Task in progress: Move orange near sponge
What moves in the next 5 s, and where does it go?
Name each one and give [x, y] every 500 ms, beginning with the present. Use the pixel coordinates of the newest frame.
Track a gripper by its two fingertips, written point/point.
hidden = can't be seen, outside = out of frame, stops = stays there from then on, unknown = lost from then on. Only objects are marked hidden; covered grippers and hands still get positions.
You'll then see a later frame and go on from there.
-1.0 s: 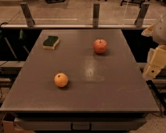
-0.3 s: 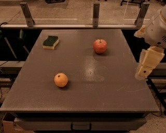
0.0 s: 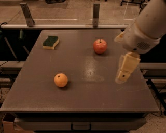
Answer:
orange: [61, 80] [61, 80] [61, 80] [61, 80] [61, 80] [61, 80] [62, 78] [63, 76] [64, 73] [63, 71] [64, 64]
robot gripper with cream fingers: [119, 82]/[115, 40] [93, 93]/[89, 51] [74, 101]/[70, 60] [72, 100]/[68, 59] [68, 98]/[64, 59] [64, 94]/[62, 62] [63, 90]/[61, 64] [63, 85]/[61, 66] [62, 80]/[61, 68] [62, 78]/[61, 66] [63, 70]/[61, 59]

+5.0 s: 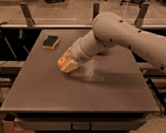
orange: [64, 64] [64, 53] [63, 43] [60, 41] [58, 42] [58, 43] [59, 43] [60, 43] stops
robot gripper with cream fingers: [63, 70]/[61, 59] [63, 59]/[61, 49] [62, 49]/[60, 40] [59, 47]/[58, 38] [57, 48]/[56, 38] [56, 52]/[58, 34] [58, 54]/[61, 30] [62, 54]/[66, 23] [66, 53]/[72, 14] [68, 55]/[76, 5] [75, 52]/[84, 1]

